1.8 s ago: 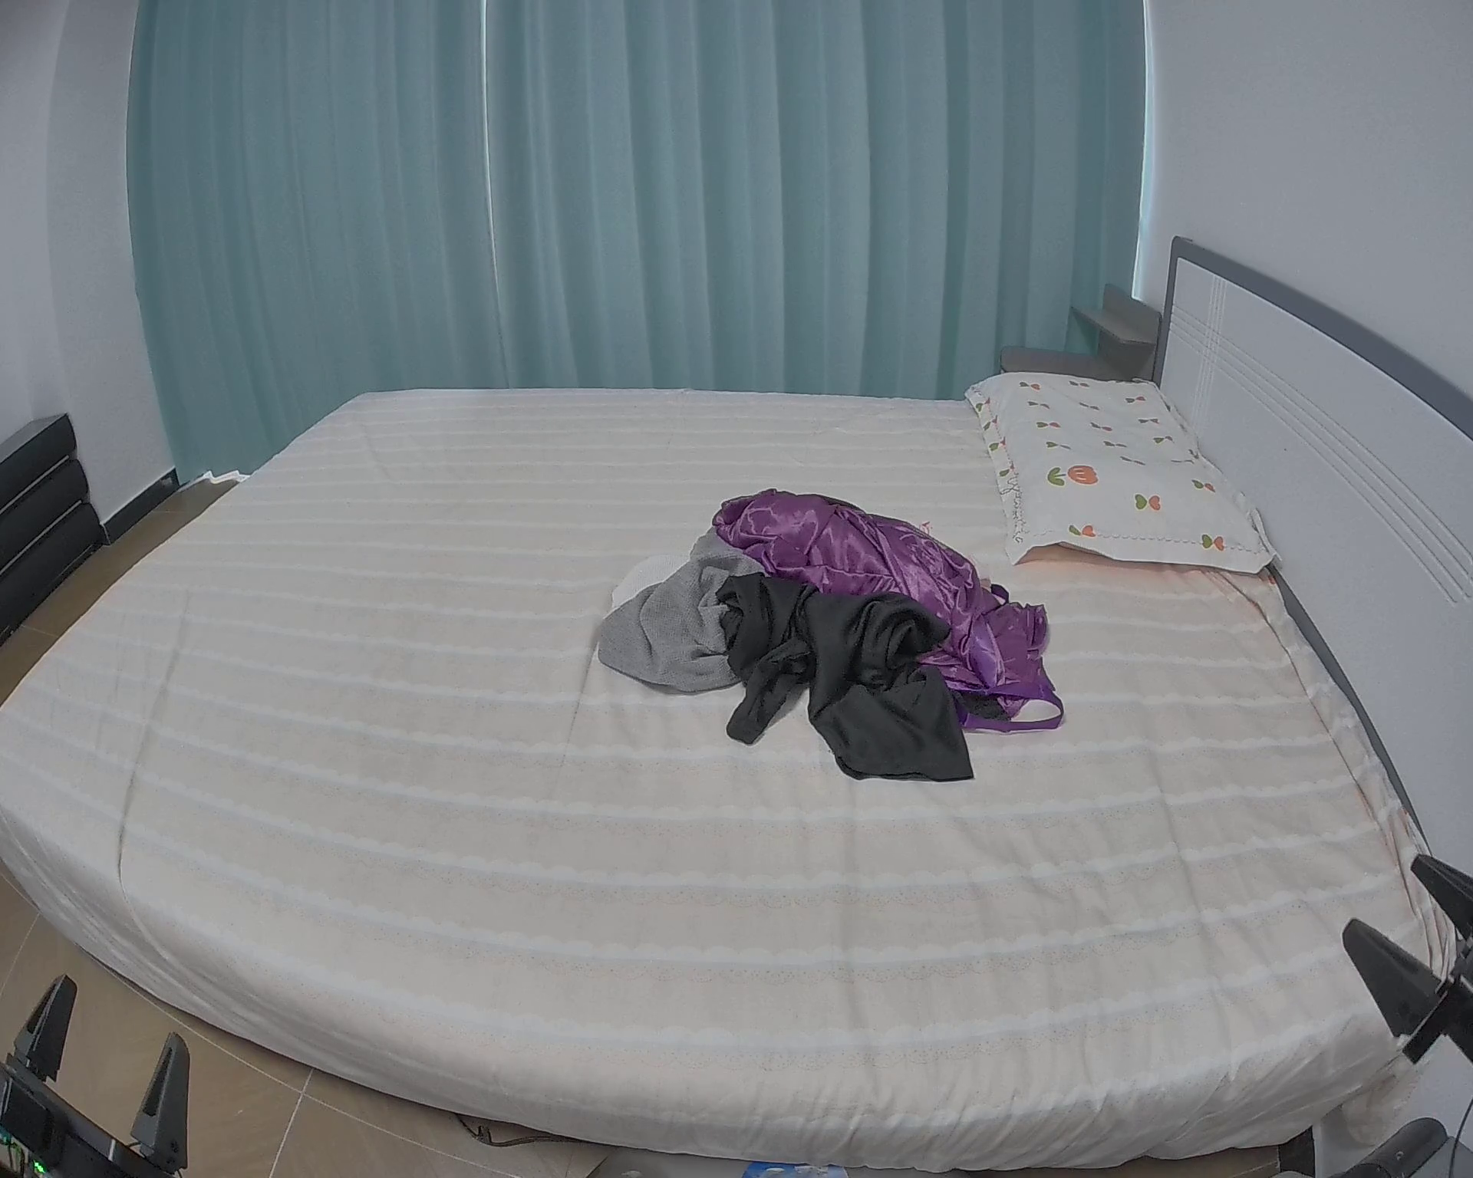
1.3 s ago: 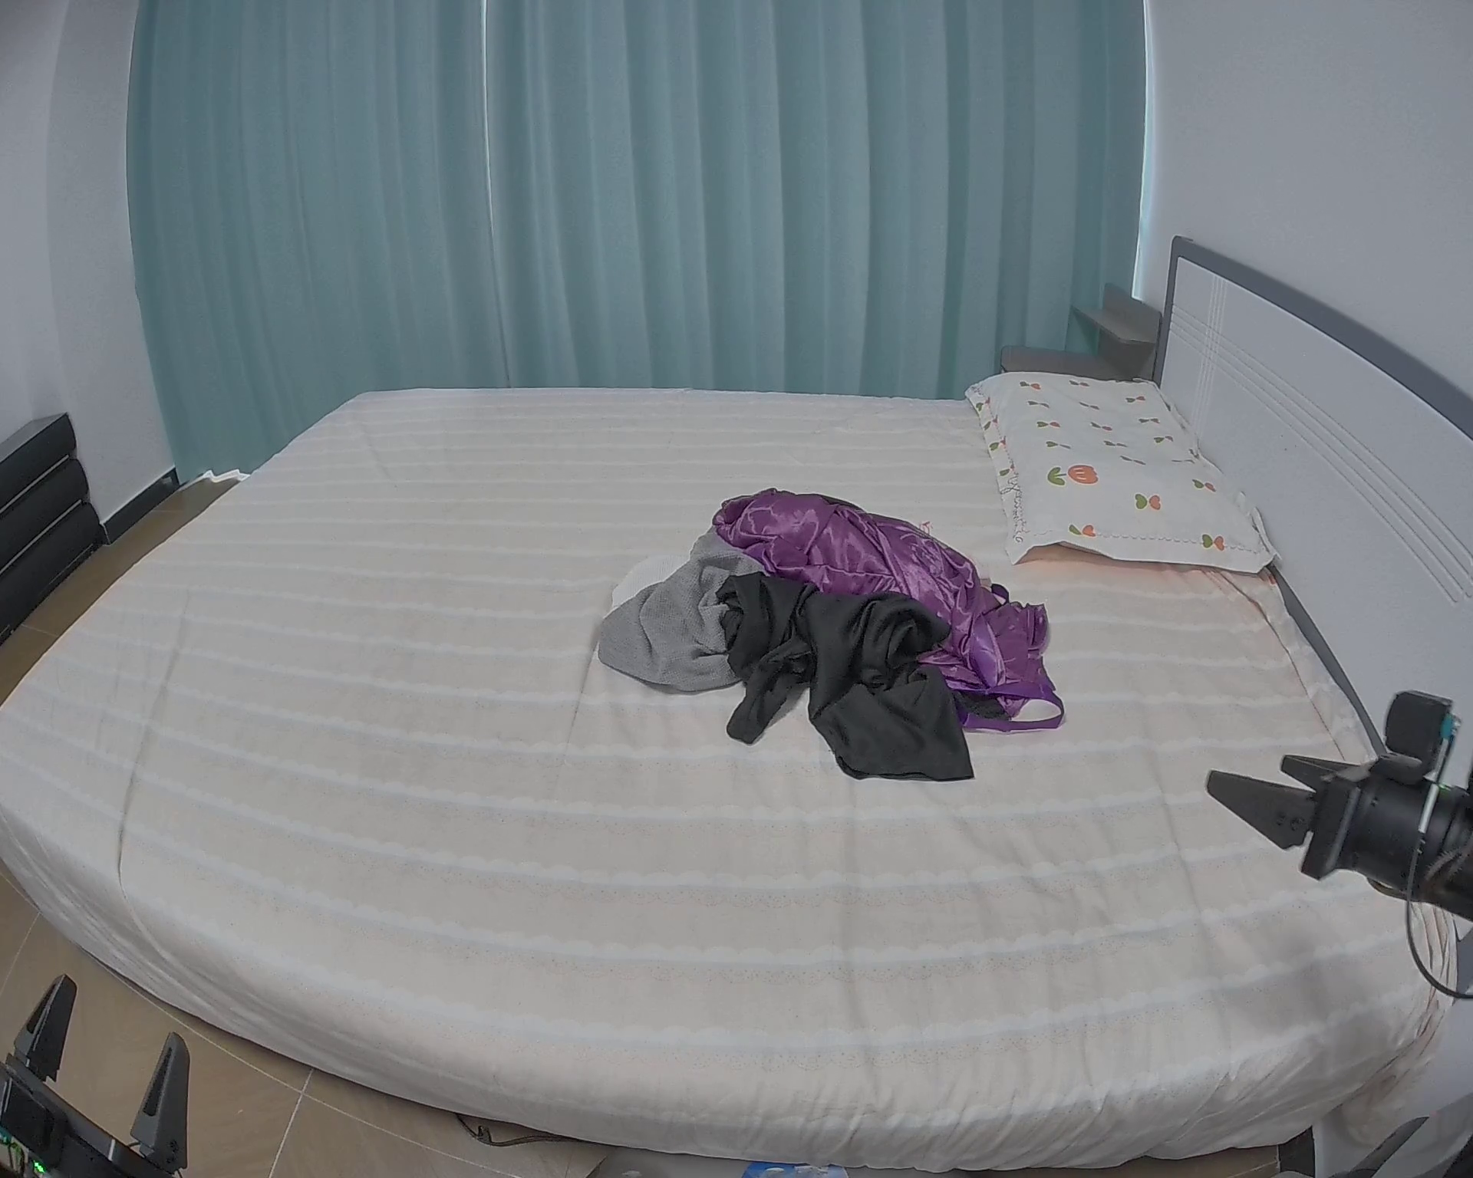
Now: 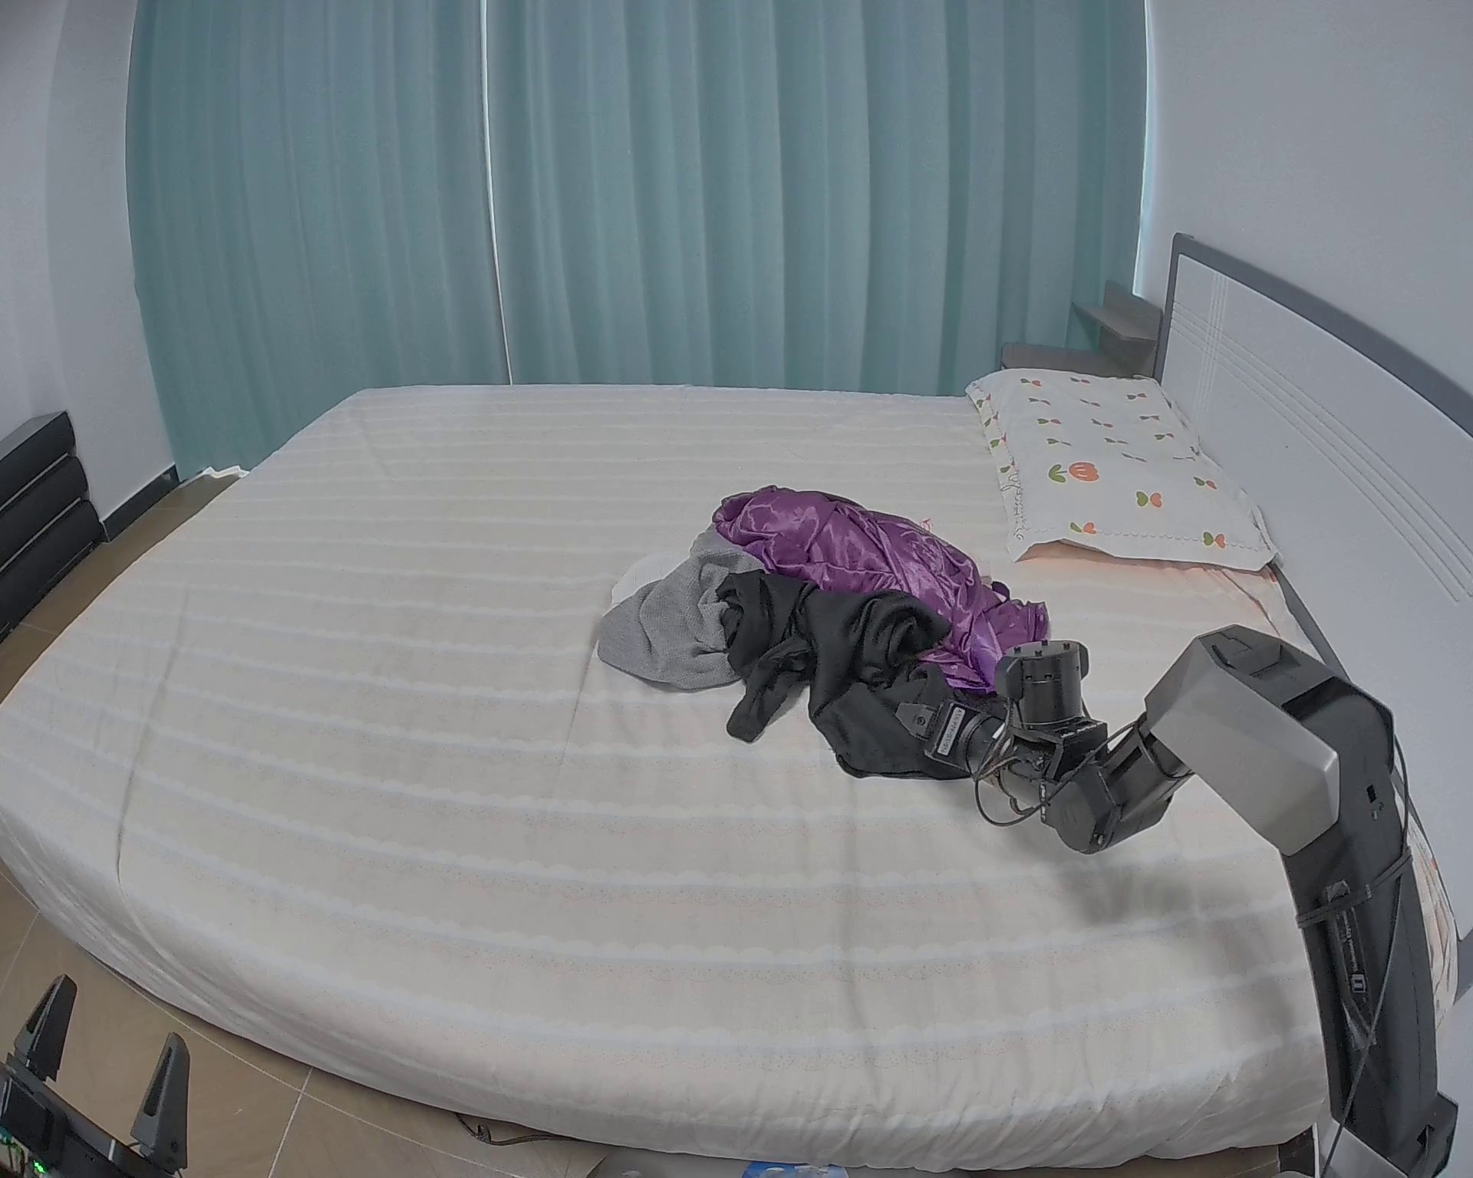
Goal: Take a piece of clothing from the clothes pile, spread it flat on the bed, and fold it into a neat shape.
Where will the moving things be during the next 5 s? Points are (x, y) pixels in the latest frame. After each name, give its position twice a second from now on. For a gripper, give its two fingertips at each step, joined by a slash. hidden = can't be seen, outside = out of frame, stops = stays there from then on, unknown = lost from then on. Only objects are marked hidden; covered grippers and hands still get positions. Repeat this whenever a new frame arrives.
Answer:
black T-shirt: (849, 670) (849, 670) (850, 670) (853, 675) (866, 702) (887, 730) (909, 714) (918, 706) (917, 704) (923, 700) (931, 698)
robot's left gripper: (71, 980)/(175, 1036) (71, 980)/(175, 1036) (71, 980)/(175, 1036) (71, 980)/(175, 1036) (71, 979)/(175, 1037) (7, 908)/(96, 971) (150, 851)/(249, 922) (387, 851)/(495, 904) (570, 839)/(678, 869) (646, 821)/(748, 845) (669, 775)/(769, 793)
robot's right gripper: (907, 712)/(983, 740) (888, 723)/(963, 752) (918, 751)/(924, 754) (933, 769)/(938, 772) (935, 724)/(940, 727) (957, 581)/(962, 586) (995, 519)/(1000, 524) (998, 502)/(1002, 507) (996, 488)/(1000, 493) (1011, 479)/(1015, 484) (1026, 456)/(1030, 461)

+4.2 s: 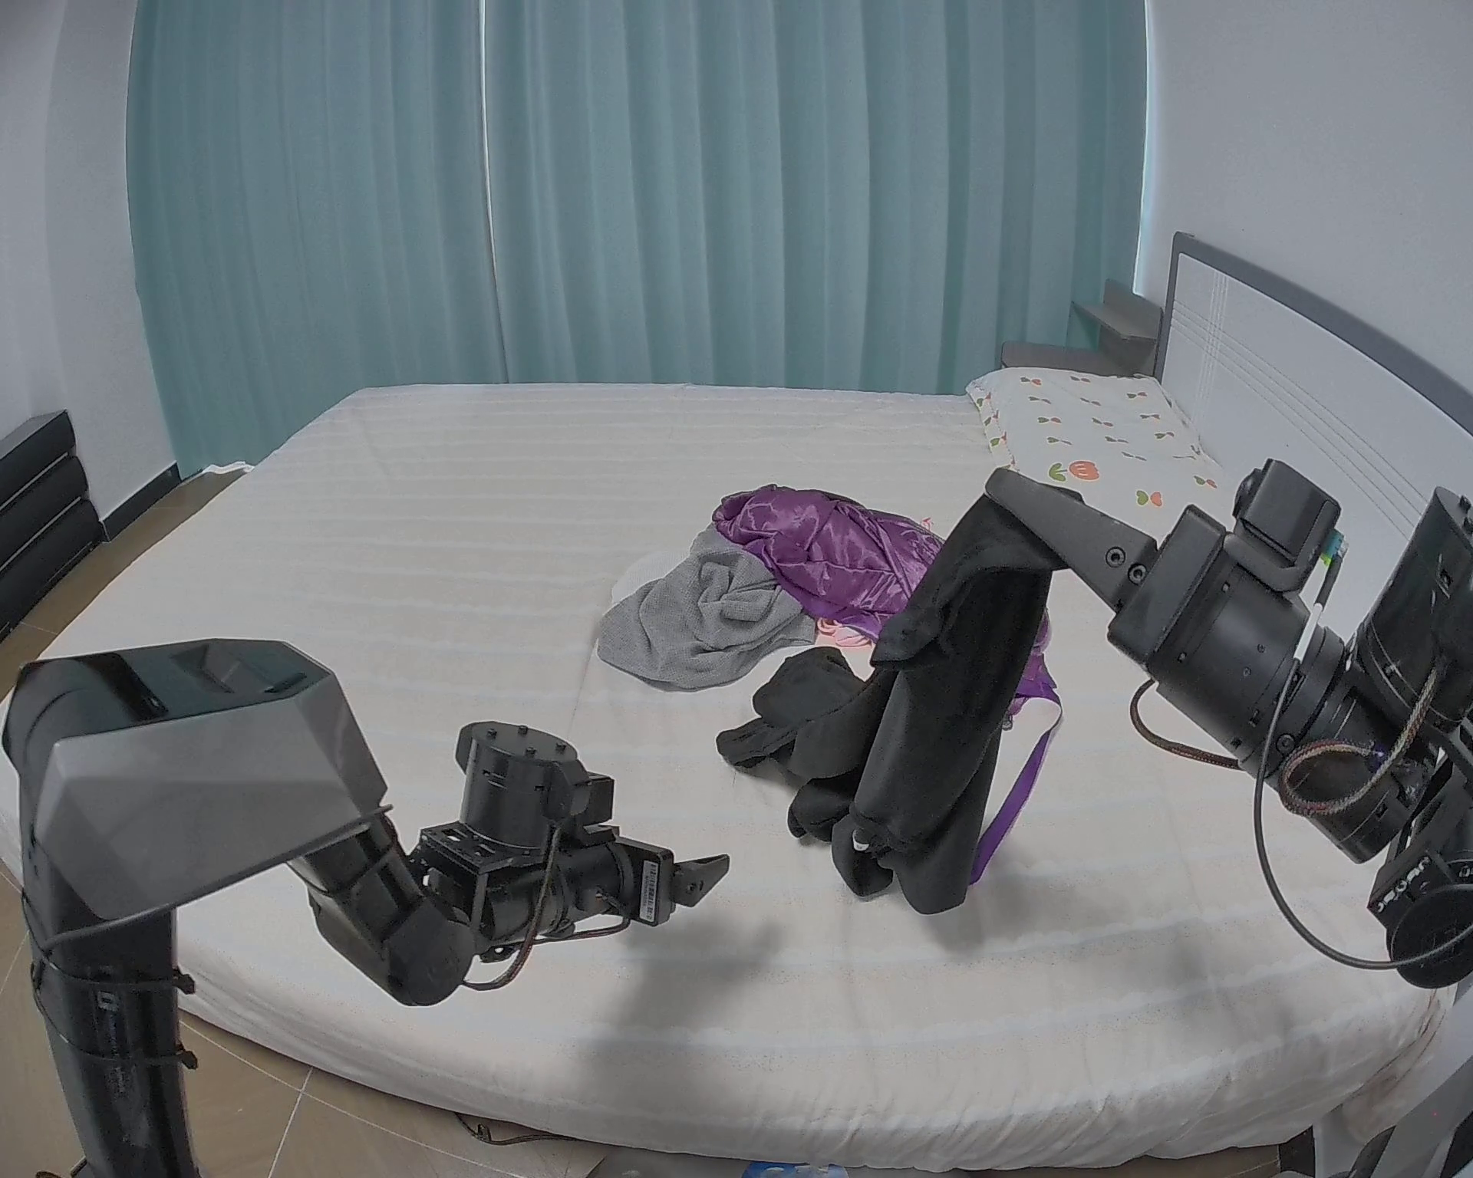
black T-shirt: (918, 702) (926, 699) (934, 697) (939, 710) (944, 722) (907, 674) (845, 670) (814, 748) (792, 808) (807, 799) (821, 790)
robot's left gripper: (613, 830)/(718, 856) (659, 813)/(760, 836) (680, 766)/(777, 783) (733, 767)/(739, 767) (679, 729)/(684, 728) (547, 603)/(553, 601) (458, 561)/(463, 557) (509, 751)/(515, 747) (515, 794)/(521, 791) (518, 784)/(523, 780) (516, 767)/(521, 763)
robot's right gripper: (999, 485)/(1003, 490) (1014, 472)/(1018, 478) (1037, 444)/(1041, 450) (1059, 432)/(1062, 438) (1074, 452)/(1078, 457) (1092, 345)/(1097, 350) (1078, 389)/(1083, 395) (1019, 627)/(1024, 632) (1030, 679)/(1035, 683) (1038, 666)/(1043, 670) (1038, 663)/(1043, 667)

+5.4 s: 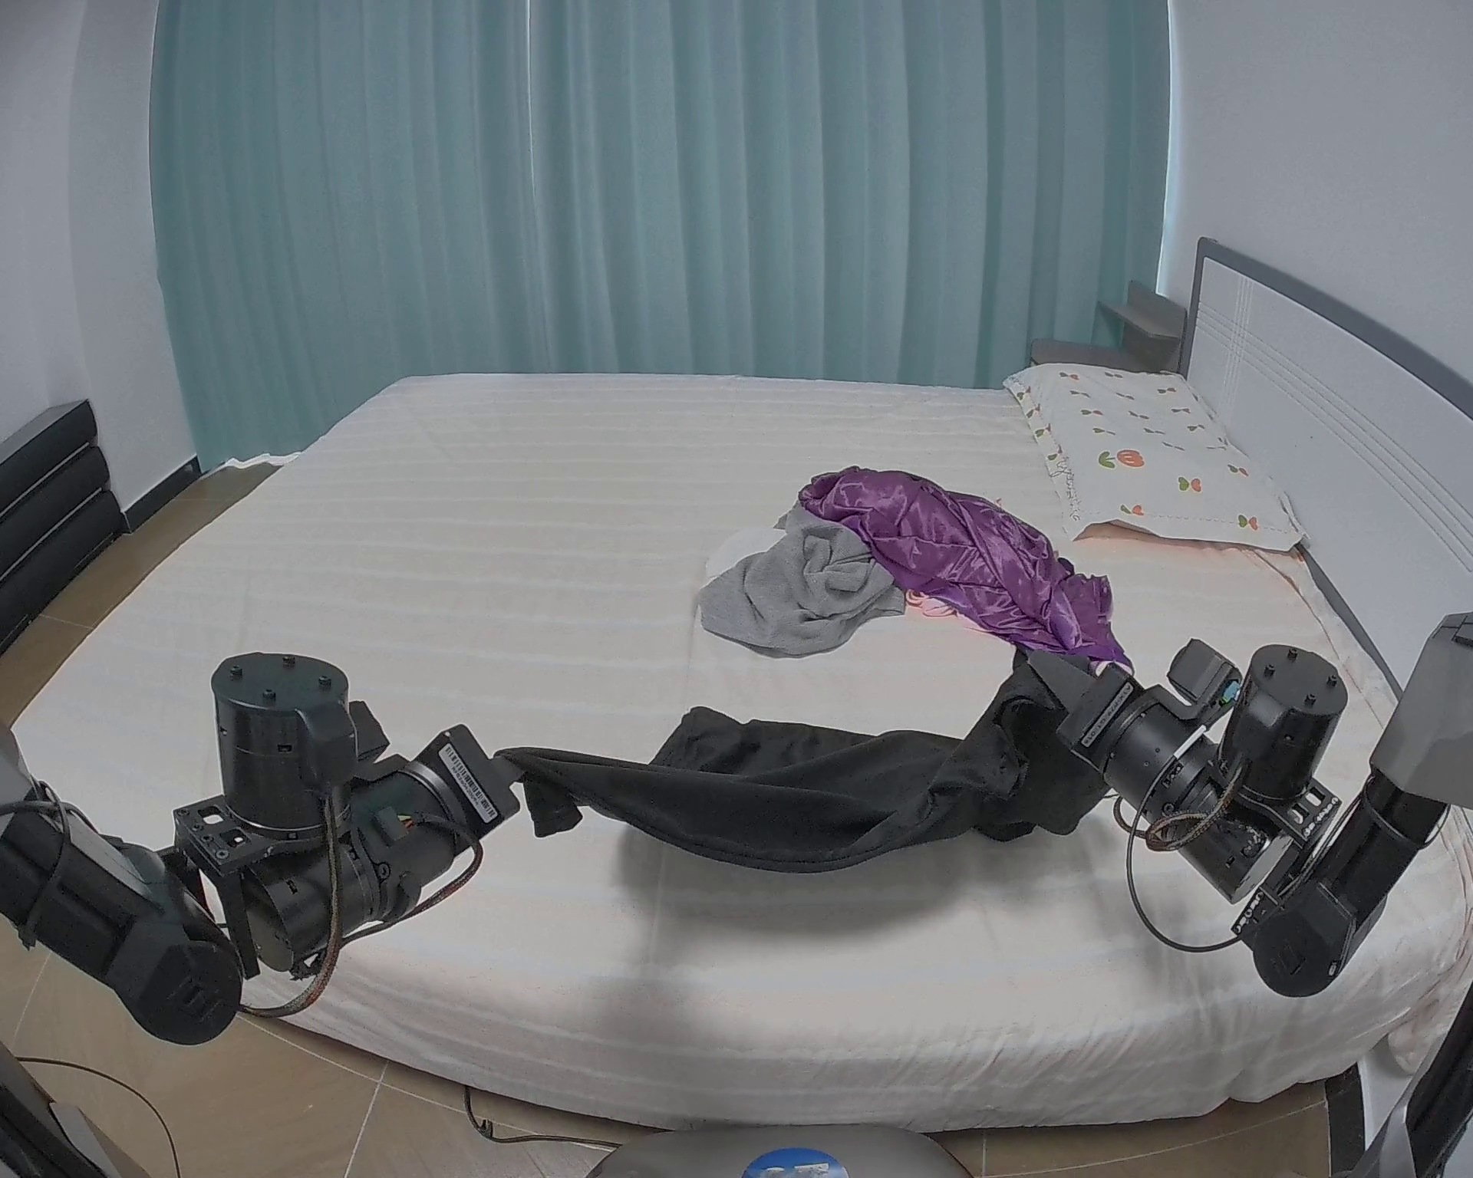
black T-shirt: (833, 782) (842, 791) (852, 801) (853, 802) (855, 804) (858, 811) (863, 824) (870, 785) (861, 695) (853, 698) (847, 746)
robot's left gripper: (514, 764)/(519, 760) (510, 761)/(515, 757) (509, 759)/(514, 755) (506, 754)/(511, 750) (502, 750)/(507, 746) (499, 776)/(505, 772) (505, 811)/(510, 808) (433, 722)/(439, 718) (444, 506)/(450, 500) (521, 488)/(526, 483) (562, 523)/(567, 519)
robot's right gripper: (1038, 661)/(1043, 665) (1044, 656)/(1048, 660) (1047, 653)/(1051, 657) (1048, 652)/(1053, 656) (1049, 651)/(1054, 655) (1061, 656)/(1065, 660) (1123, 693)/(1127, 697) (1242, 564)/(1245, 569) (1260, 311)/(1263, 319) (1166, 353)/(1171, 359) (1120, 400)/(1125, 405)

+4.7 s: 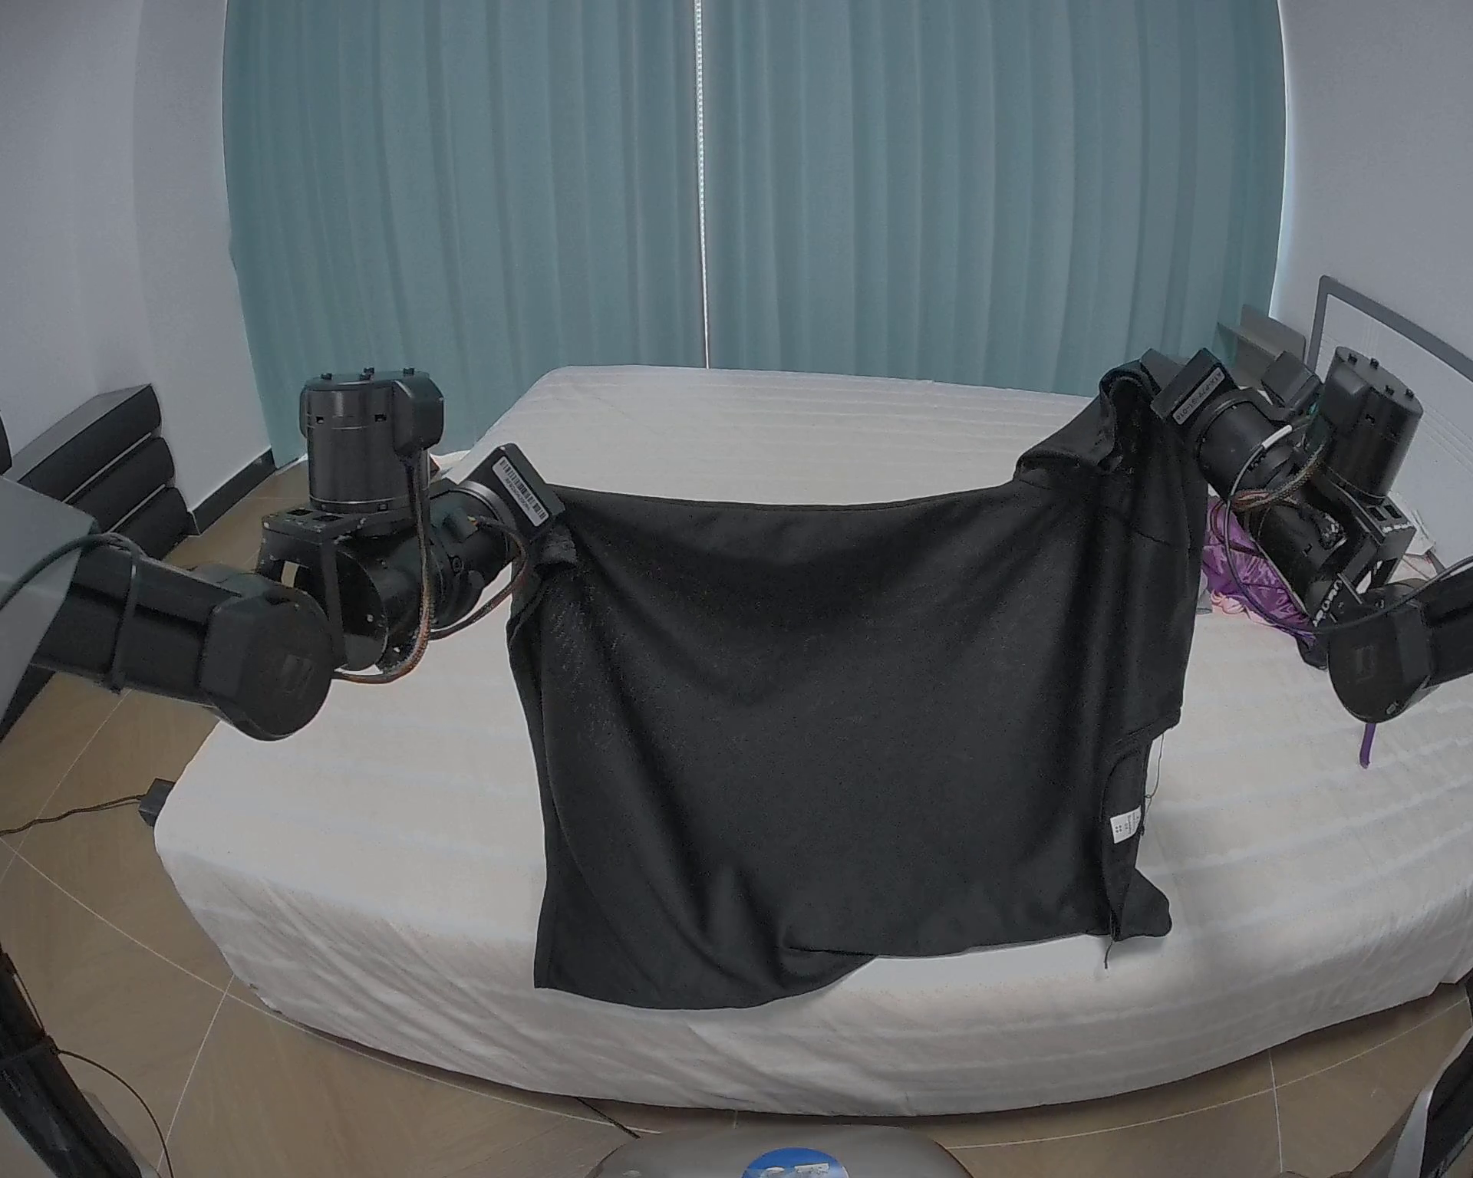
black T-shirt: (852, 716) (843, 767) (834, 800) (829, 831) (826, 852) (824, 866) (824, 867) (818, 864) (802, 854) (787, 845) (773, 844)
robot's left gripper: (530, 505)/(535, 500) (580, 530)/(585, 526) (600, 566)/(604, 562) (605, 581)/(634, 559) (559, 644)/(632, 591) (520, 721)/(600, 666) (480, 792)/(565, 732) (490, 854)/(571, 788) (492, 875)/(568, 803) stops
robot's right gripper: (1149, 365)/(1154, 371) (1105, 434)/(1110, 439) (1086, 494)/(1091, 498) (1068, 531)/(1083, 544) (1038, 556)/(1099, 604) (1049, 608)/(1109, 655) (1068, 649)/(1124, 705) (1086, 728)/(1139, 785) (1079, 769)/(1133, 824) stops

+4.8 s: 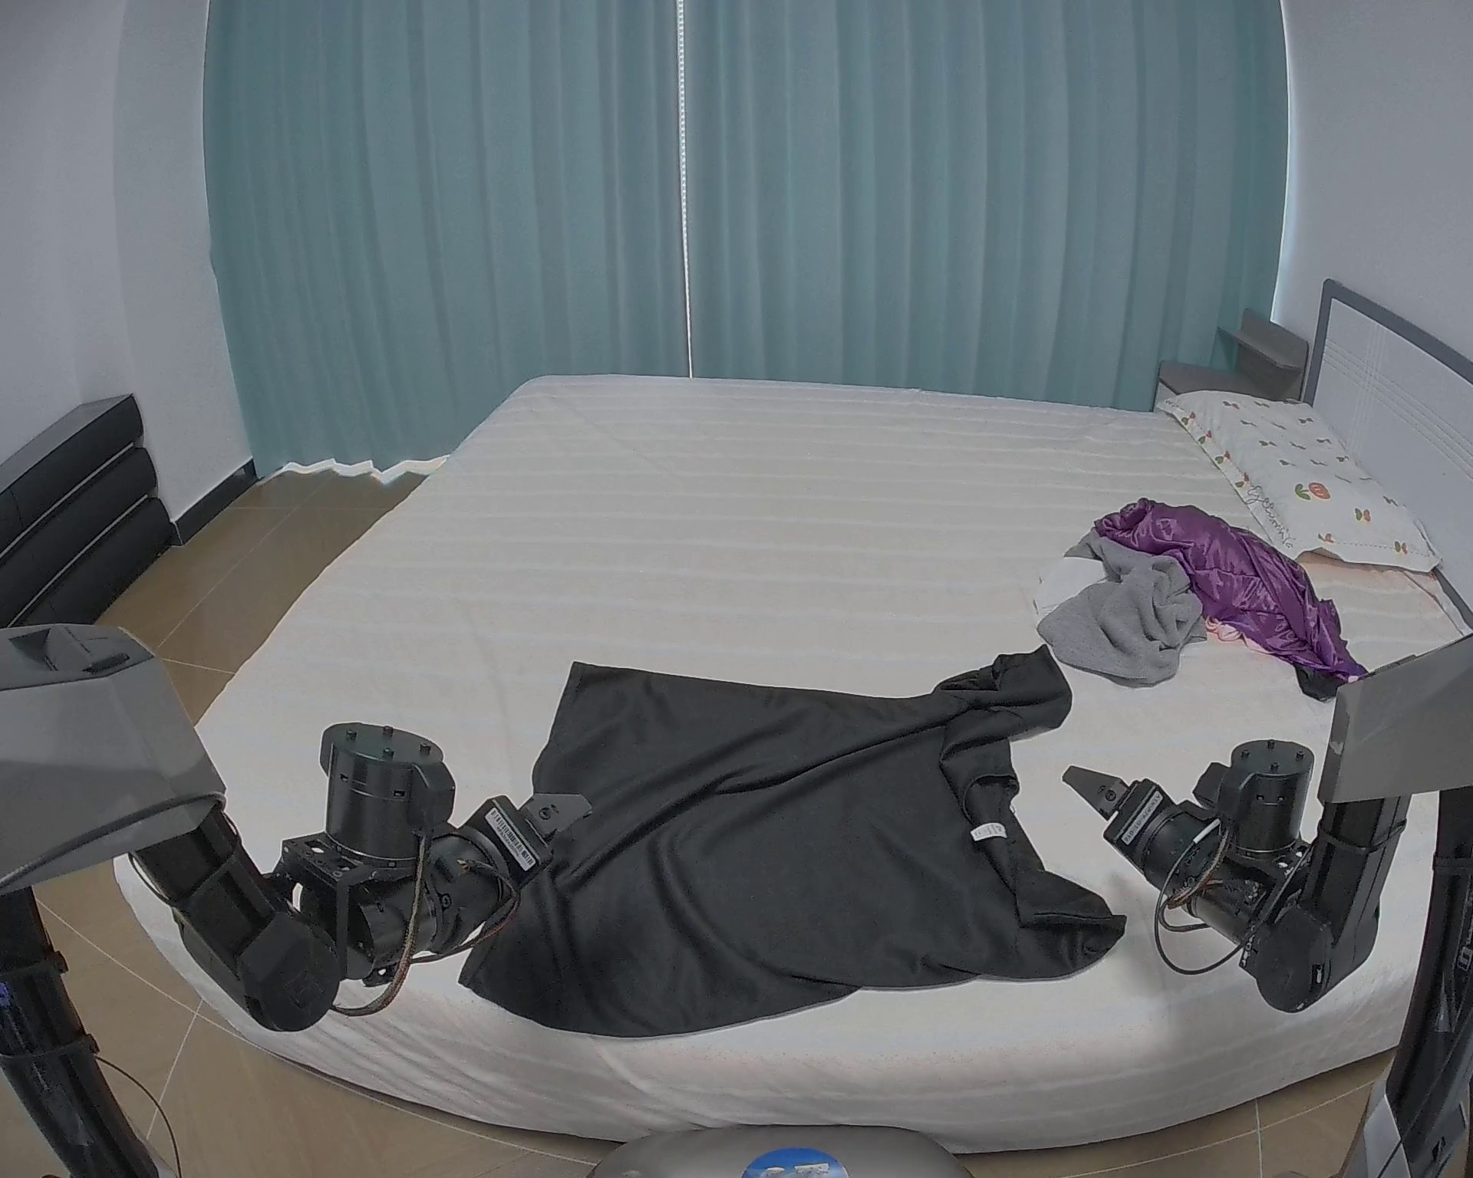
black T-shirt: (778, 840) (766, 850) (761, 854) (760, 854) (759, 854) (757, 851) (757, 851) (757, 851) (757, 849) (761, 826) (754, 807)
robot's left gripper: (500, 875)/(578, 803) (466, 936)/(548, 873) (431, 1000)/(518, 955) (427, 1002)/(513, 960) (444, 966)/(448, 963) (419, 945)/(424, 942) (419, 946)/(424, 944) (420, 948)/(425, 946) (421, 948)/(425, 945) (418, 933)/(423, 930) (414, 903)/(418, 900)
robot's right gripper: (1072, 775)/(1128, 830) (1072, 781)/(1128, 836) (1068, 789)/(1123, 844) (1066, 792)/(1122, 847) (1061, 822)/(1124, 866) (1036, 894)/(1101, 901) (1062, 915)/(1080, 914) (1000, 934)/(1083, 909) (1055, 890)/(1059, 889) (1076, 782)/(1080, 783) (1050, 709)/(1054, 711)

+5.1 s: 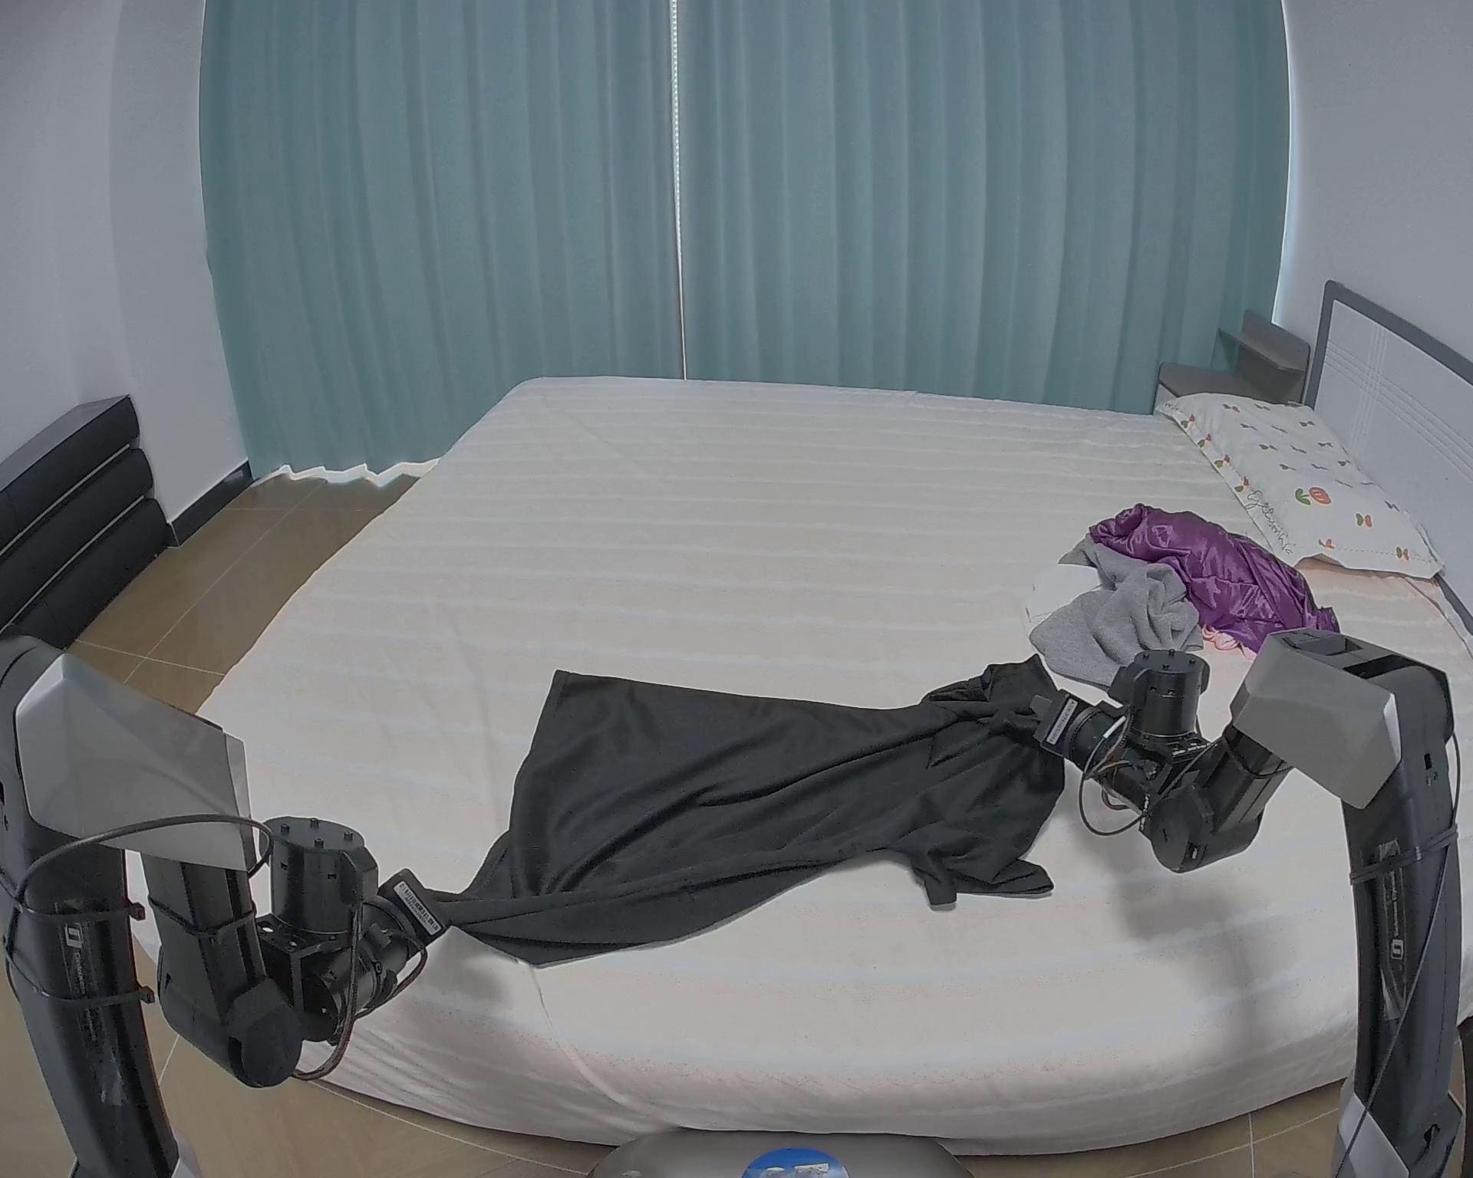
black T-shirt: (753, 803) (753, 803) (753, 803) (753, 803) (755, 805) (764, 812) (773, 839) (779, 861) (778, 863) (778, 863) (784, 873)
robot's left gripper: (415, 900)/(419, 897) (419, 897)/(423, 894) (418, 899)/(422, 896) (418, 899)/(422, 896) (417, 899)/(421, 895) (417, 904)/(421, 901) (414, 931)/(419, 929) (416, 955)/(422, 953) (418, 960)/(423, 958) (416, 959)/(421, 957) (412, 977)/(417, 976)
robot's right gripper: (1038, 705)/(1051, 712) (1017, 726)/(1078, 766) (1018, 852)/(1083, 890) (1012, 868)/(1068, 897) (1044, 889)/(1048, 891) (1086, 904)/(1089, 906) (1141, 987)/(1145, 989) (1151, 1053)/(1156, 1053) (1073, 971)/(1150, 982) (1084, 942)/(1119, 950) (1163, 971)/(1167, 972)

